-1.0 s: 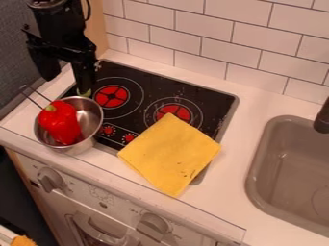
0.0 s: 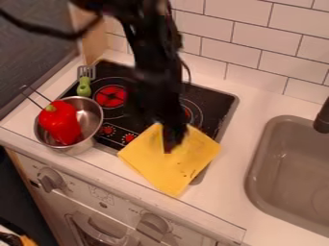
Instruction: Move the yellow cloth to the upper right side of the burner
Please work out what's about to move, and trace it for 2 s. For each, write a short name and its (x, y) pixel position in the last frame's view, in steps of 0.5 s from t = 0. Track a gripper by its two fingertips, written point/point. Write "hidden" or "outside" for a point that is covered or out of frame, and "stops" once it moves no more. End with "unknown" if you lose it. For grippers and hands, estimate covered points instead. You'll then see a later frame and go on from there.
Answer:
yellow cloth: (169, 154) (172, 149) (185, 129) (188, 111) (188, 107)
black robot gripper: (140, 130)/(169, 152) (158, 144)/(186, 165) (172, 122)/(201, 138) (174, 107)/(203, 119) (175, 103)/(205, 114)

